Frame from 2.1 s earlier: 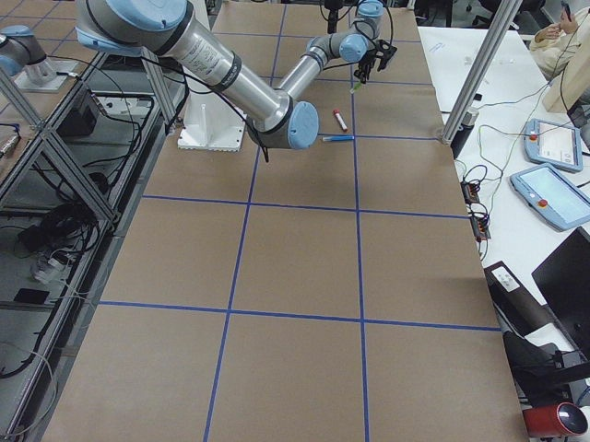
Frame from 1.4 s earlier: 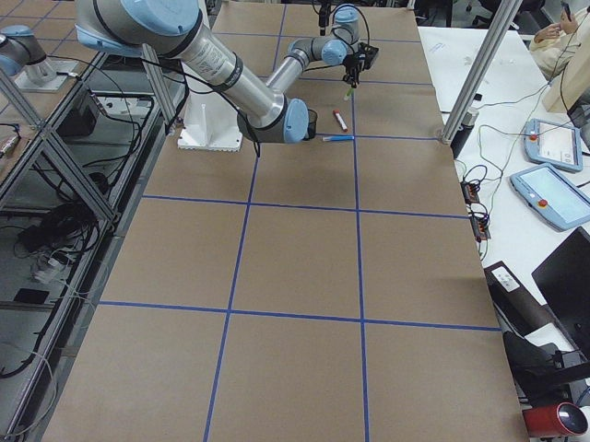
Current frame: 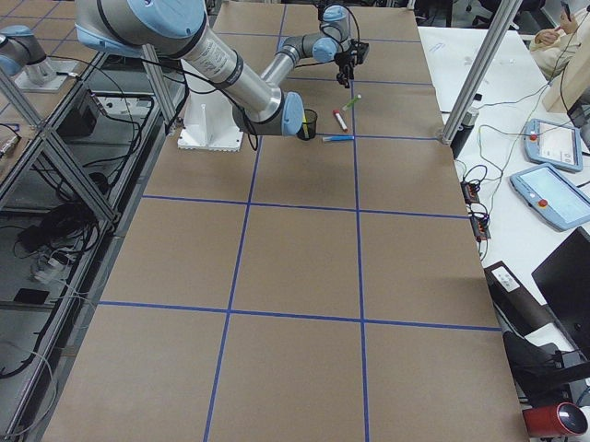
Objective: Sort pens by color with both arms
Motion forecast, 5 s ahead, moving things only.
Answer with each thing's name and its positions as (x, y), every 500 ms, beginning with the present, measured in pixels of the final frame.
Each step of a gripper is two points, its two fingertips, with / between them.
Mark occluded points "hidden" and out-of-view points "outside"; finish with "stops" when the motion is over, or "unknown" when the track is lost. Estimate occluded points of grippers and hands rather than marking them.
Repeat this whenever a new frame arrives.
green highlighter pen: (351, 103) (358, 115) stops
robot's left gripper: (325, 22)/(322, 30) (325, 22)/(322, 30) (326, 25)/(323, 34) (327, 38)/(324, 47) (323, 59)/(319, 68) (321, 84)/(315, 92) (313, 93)/(306, 101) (307, 100)/(301, 107) (309, 104)/(301, 109) (307, 106)/(300, 110) (305, 108)/(299, 111)
robot's right gripper: (351, 81)/(348, 88) (350, 76)/(344, 90) (354, 72)/(348, 89) (356, 94)/(355, 112) (353, 119)/(354, 138) (351, 135)/(352, 154) (347, 142)/(348, 159) stops

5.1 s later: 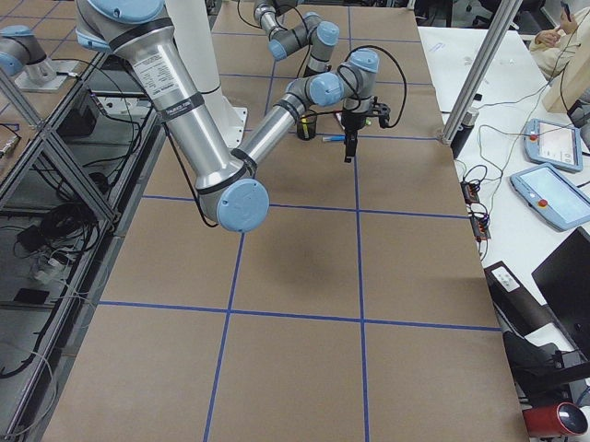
yellow highlighter pen: (304, 122) (304, 122) (304, 122) (304, 119) (303, 115) (316, 97) (328, 79) (338, 64) hidden hidden hidden
robot's left gripper: (304, 108)/(299, 111) (302, 109)/(299, 111) (301, 110)/(298, 112) (300, 110)/(298, 111) (298, 104)/(295, 106) (297, 82)/(295, 83) (312, 60)/(311, 61) (342, 61)/(342, 63) (363, 72)/(363, 73) (366, 81)/(366, 82) (362, 88)/(361, 90)

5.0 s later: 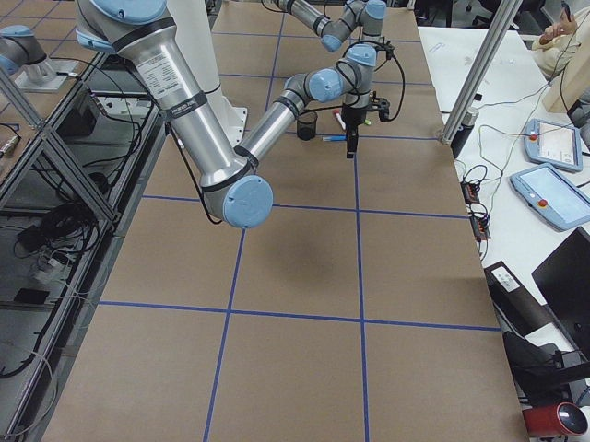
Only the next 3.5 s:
robot's left gripper: (362, 88)/(361, 90) (360, 88)/(360, 92) (363, 77)/(361, 85) (375, 52)/(372, 59) (380, 21)/(375, 27) outside/(366, 4) outside outside
robot's right gripper: (348, 142)/(349, 158) (348, 142)/(349, 158) (350, 142)/(353, 159) (366, 149)/(373, 168) (387, 176)/(398, 199) (386, 211)/(398, 238) (372, 243)/(385, 272) (364, 262)/(376, 295)

